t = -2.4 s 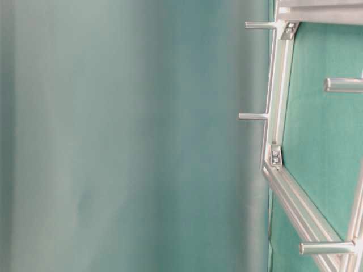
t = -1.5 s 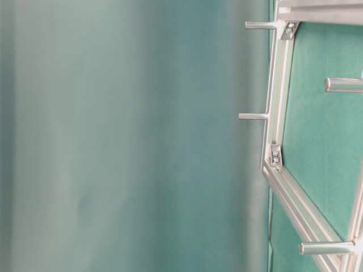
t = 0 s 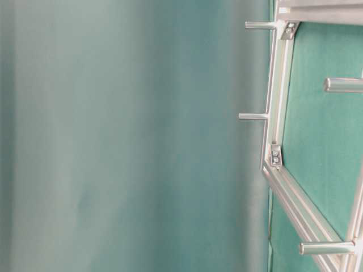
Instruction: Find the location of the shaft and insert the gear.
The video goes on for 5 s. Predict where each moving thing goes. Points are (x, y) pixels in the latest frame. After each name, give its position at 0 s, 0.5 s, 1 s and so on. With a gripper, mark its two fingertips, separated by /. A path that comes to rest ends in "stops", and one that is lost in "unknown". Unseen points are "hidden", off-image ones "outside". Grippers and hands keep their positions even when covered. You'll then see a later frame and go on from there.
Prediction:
blue plastic gear: hidden hidden hidden hidden hidden hidden (291, 0) (296, 30) (300, 53) (311, 59) (318, 68)
black robot gripper: outside outside outside outside outside outside outside outside (291, 57)/(281, 51) (303, 67)/(292, 60) (312, 78)/(301, 71)

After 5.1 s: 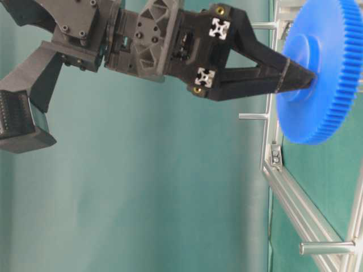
blue plastic gear: (319, 69) (330, 83) (326, 92) (318, 94) (318, 86) (323, 80) (326, 80) (327, 82) (330, 82) (339, 82) (348, 82)
black robot gripper: (313, 80)/(302, 73) (328, 96)/(315, 87) (320, 106)/(309, 98) (311, 109)/(301, 100) (312, 100)/(302, 92) (319, 93)/(308, 85) (324, 92)/(312, 84) (326, 96)/(314, 88) (330, 97)/(318, 89) (342, 95)/(329, 88) (354, 95)/(342, 87)

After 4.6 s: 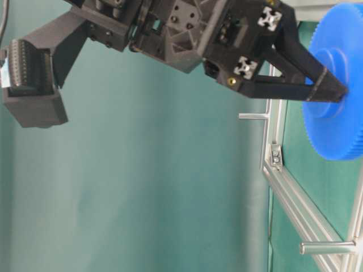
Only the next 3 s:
blue plastic gear: (341, 82) (350, 82) (356, 83) (359, 83) stops
black robot gripper: (345, 95)/(332, 87) (356, 95)/(345, 87) (362, 95)/(353, 87) (362, 93)/(354, 86) (327, 86)/(314, 78) (287, 73)/(272, 66) (267, 29)/(251, 35)

